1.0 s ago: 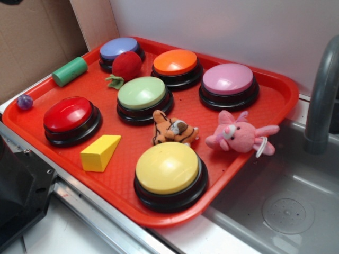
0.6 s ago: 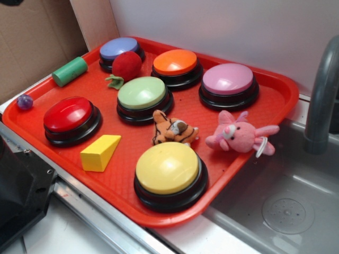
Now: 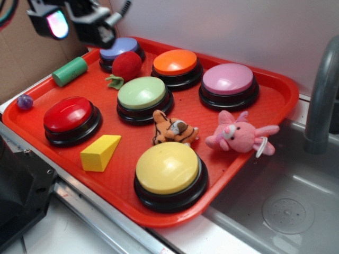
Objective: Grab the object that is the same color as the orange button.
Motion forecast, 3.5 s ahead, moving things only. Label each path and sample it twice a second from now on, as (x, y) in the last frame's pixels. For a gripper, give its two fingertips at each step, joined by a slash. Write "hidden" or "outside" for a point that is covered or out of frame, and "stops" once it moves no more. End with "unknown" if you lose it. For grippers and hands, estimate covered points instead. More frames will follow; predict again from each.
orange plush tiger: (174, 131) (174, 131) (173, 130) (170, 129) (167, 128) (156, 114) (140, 92) (127, 75)
robot's right gripper: (69, 41)/(104, 47) (118, 88)/(157, 94) (139, 116)/(178, 120) (146, 130)/(187, 137) (147, 138)/(190, 141) (150, 139)/(183, 139) (150, 134)/(171, 135) (117, 80)/(136, 83)

